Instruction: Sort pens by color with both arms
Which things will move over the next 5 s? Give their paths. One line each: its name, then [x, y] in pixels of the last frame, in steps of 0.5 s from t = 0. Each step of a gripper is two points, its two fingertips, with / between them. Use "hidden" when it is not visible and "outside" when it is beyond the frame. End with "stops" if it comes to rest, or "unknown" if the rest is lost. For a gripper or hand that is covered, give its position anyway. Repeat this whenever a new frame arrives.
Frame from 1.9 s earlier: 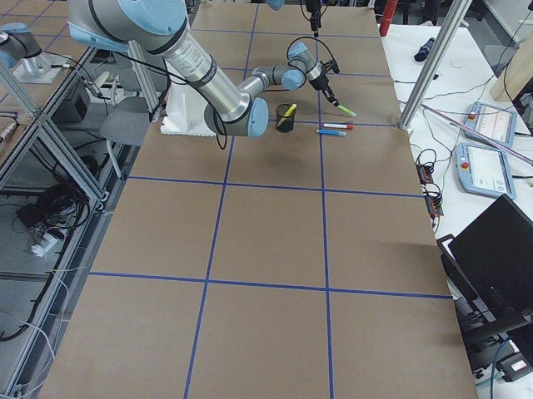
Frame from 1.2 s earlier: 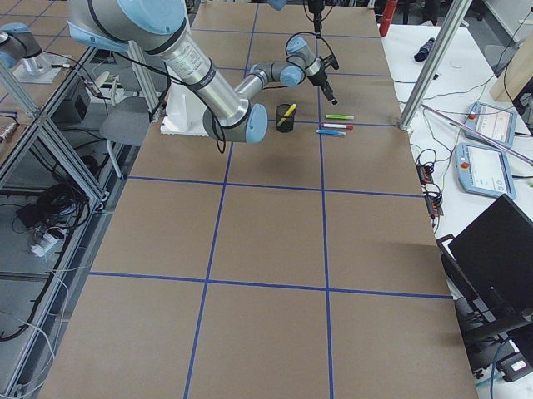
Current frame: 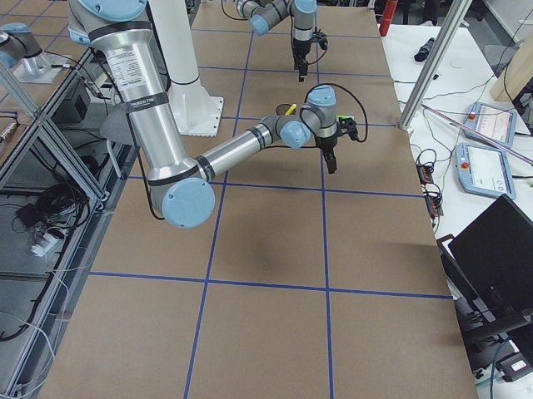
yellow marker pen: [286, 115] [286, 115] [286, 115] [286, 115] [286, 115] [286, 115] [289, 106] [292, 95] [302, 81] [325, 67] [338, 76]
robot's left gripper: [297, 70]/[301, 81] [295, 88]/[301, 100] [294, 95]/[303, 106] [294, 98]/[302, 108] [293, 101]/[299, 109] [291, 103]/[296, 111] [292, 107]/[293, 109] [295, 95]/[296, 97] [306, 65]/[308, 67] [327, 51]/[328, 52] [335, 63]/[336, 64]
robot's right gripper: [326, 155]/[331, 173] [322, 177]/[327, 196] [321, 182]/[325, 201] [320, 183]/[325, 202] [320, 184]/[324, 202] [320, 184]/[324, 203] [320, 184]/[324, 202] [320, 182]/[325, 201] [321, 179]/[326, 198] [322, 177]/[327, 196] [322, 175]/[327, 194]

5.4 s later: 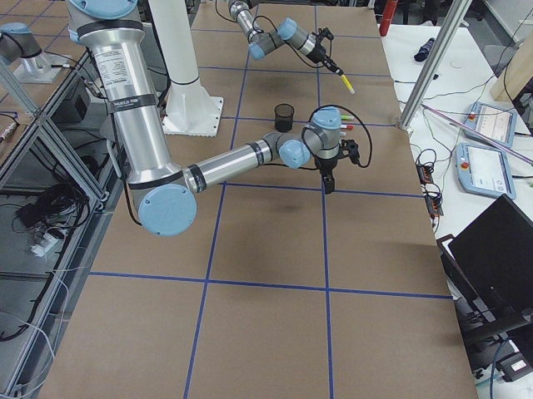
yellow marker pen: [347, 83] [349, 89] [351, 94] [345, 101] [339, 108] stops
robot's left gripper: [342, 73]/[342, 74] [344, 81]/[345, 82] [345, 85]/[346, 86] [341, 90]/[342, 92] [339, 90]/[341, 94] [337, 82]/[340, 91] [336, 50]/[335, 62] [327, 23]/[323, 34] [315, 8]/[311, 17] [309, 0]/[305, 9] outside/[302, 7]
robot's right gripper: [323, 174]/[328, 193] [323, 174]/[328, 193] [323, 173]/[328, 192] [323, 173]/[328, 192] [323, 173]/[328, 192] [324, 172]/[330, 191] [336, 176]/[341, 196] [344, 195]/[348, 218] [341, 214]/[346, 239] [322, 226]/[327, 252] [312, 228]/[316, 254]

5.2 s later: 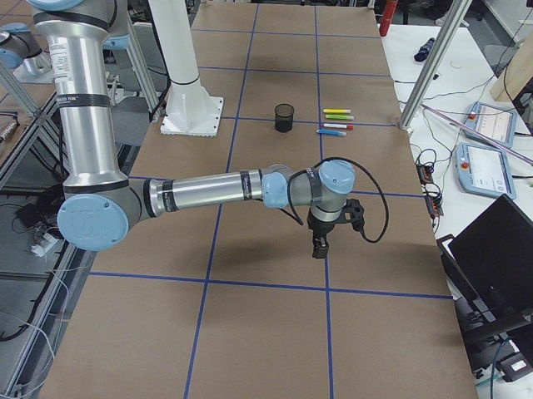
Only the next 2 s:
robot's left gripper: outside/[302, 5] outside/[302, 1] outside outside outside
robot's right gripper: [311, 230]/[315, 256] [311, 236]/[313, 263] [305, 247]/[305, 275] [300, 251]/[300, 280] [300, 249]/[301, 277]

